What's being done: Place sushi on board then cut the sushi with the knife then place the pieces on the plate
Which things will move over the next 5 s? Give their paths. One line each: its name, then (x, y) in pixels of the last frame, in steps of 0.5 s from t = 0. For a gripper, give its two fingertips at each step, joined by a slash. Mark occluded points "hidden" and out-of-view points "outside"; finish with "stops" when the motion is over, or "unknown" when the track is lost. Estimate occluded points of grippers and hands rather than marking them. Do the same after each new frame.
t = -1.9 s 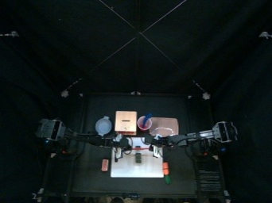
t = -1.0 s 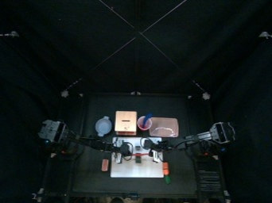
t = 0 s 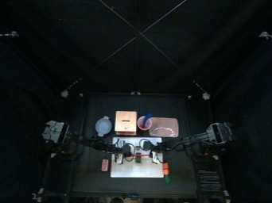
robot's right gripper: (149, 157)/(149, 153) (149, 157)/(149, 154) (149, 157)/(149, 154) (148, 156)/(149, 153) (147, 156)/(148, 153) (148, 160)/(148, 157) (148, 161)/(149, 157) stops

